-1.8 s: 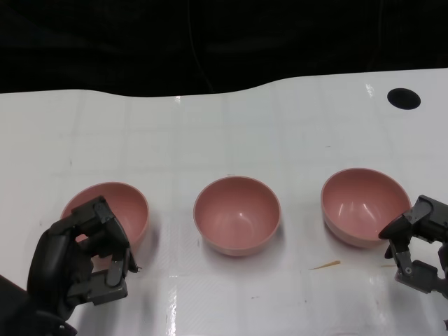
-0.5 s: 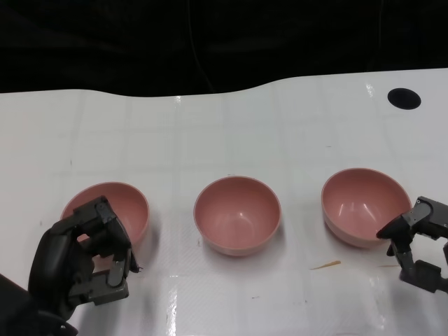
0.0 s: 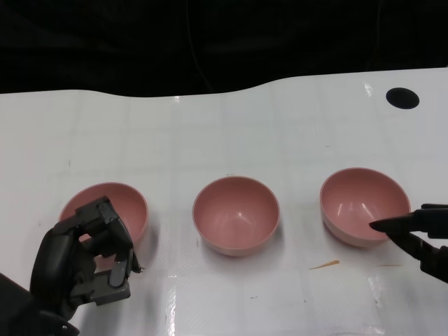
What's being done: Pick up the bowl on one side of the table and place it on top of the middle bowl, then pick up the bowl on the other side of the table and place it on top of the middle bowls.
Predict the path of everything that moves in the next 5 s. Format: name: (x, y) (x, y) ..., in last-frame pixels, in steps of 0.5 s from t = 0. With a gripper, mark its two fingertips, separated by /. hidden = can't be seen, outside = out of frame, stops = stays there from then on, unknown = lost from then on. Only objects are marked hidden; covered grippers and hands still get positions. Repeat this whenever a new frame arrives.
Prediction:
right gripper: (387, 233)/(370, 225) (384, 258)/(364, 196) (383, 265)/(355, 190) (372, 261)/(341, 193) (358, 261)/(328, 196) (357, 258)/(329, 195) (365, 257)/(340, 195) (362, 262)/(338, 202) (357, 264)/(334, 207) (351, 262)/(330, 209) (349, 257)/(331, 211)

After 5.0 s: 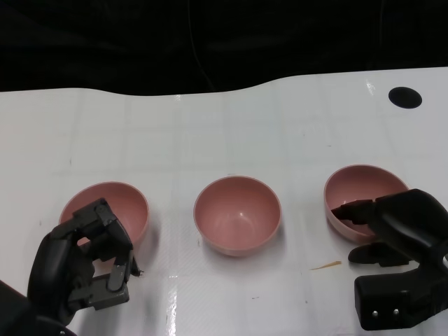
pink bowl: (368, 204) (357, 207) (347, 190) (336, 173) (326, 156) (294, 152) (255, 162) (240, 176) (235, 187) (233, 197) (244, 201)
right gripper: (349, 257)/(331, 211) (341, 251)/(332, 218) (333, 237)/(328, 206) (325, 223)/(324, 195) (317, 209)/(320, 183) (290, 207)/(289, 182) (258, 219)/(252, 193) (245, 231)/(239, 205) (242, 240)/(235, 216) (242, 249)/(233, 225) (251, 251)/(243, 227)

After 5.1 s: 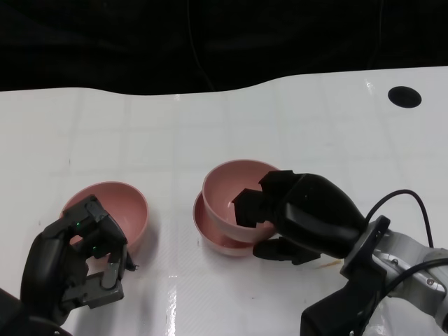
pink bowl: (247, 201) (251, 197) (247, 200) (243, 204) (240, 206) (239, 206) (239, 206) (239, 206) (237, 209) stops
right gripper: (253, 251)/(245, 227) (255, 246)/(247, 223) (252, 249)/(243, 226) (249, 253)/(240, 231) (248, 256)/(238, 234) (247, 256)/(237, 235) (247, 255)/(237, 234) (247, 255)/(236, 234) (246, 254)/(231, 231) (245, 253)/(227, 229) (245, 251)/(224, 227)

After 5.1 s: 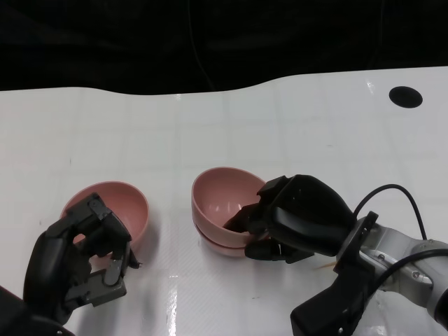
pink bowl: (234, 208) (237, 206) (239, 206) (242, 213) stops
right gripper: (245, 251)/(223, 227) (248, 249)/(225, 224) (250, 249)/(226, 223) (250, 255)/(224, 223) (249, 259)/(219, 220) (255, 258)/(222, 207) (266, 263)/(233, 187) (285, 266)/(265, 160) (317, 253)/(318, 141) (349, 252)/(347, 173) (381, 252)/(376, 205)

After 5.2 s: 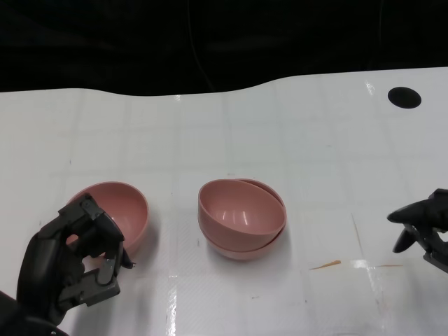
pink bowl: (105, 222) (105, 222) (105, 222) (105, 222) (105, 222) (105, 222) (105, 222) (105, 222) (107, 217) (110, 215) (125, 199)
left gripper: (131, 267)/(118, 248) (131, 261)/(124, 237) (132, 255)/(130, 225) (132, 249)/(136, 214) (132, 276)/(141, 218) (119, 273)/(130, 211) (129, 271)/(137, 213) (133, 276)/(143, 222) (135, 276)/(143, 225) (131, 262)/(146, 223) (137, 246)/(147, 211)
right gripper: (394, 251)/(388, 218) (397, 258)/(392, 226) (400, 264)/(396, 234) (403, 270)/(400, 243) (398, 272)/(395, 245) (396, 272)/(392, 246) (396, 270)/(393, 244) (393, 272)/(391, 245) (392, 272)/(389, 246) stops

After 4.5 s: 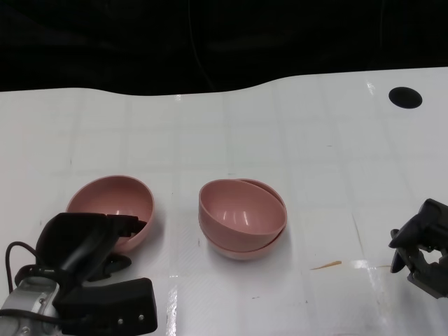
pink bowl: (110, 215) (125, 199) (139, 183) (155, 165) (172, 144) (195, 131) (223, 123) (238, 134) (251, 143) (245, 158) (240, 173)
left gripper: (131, 262)/(146, 223) (137, 246)/(147, 211) (143, 230)/(148, 199) (151, 213)/(155, 184) (161, 193)/(170, 165) (178, 181)/(190, 157) (199, 176)/(214, 155) (211, 186)/(228, 166) (222, 194)/(240, 174) (219, 207)/(237, 186) (215, 221)/(233, 198)

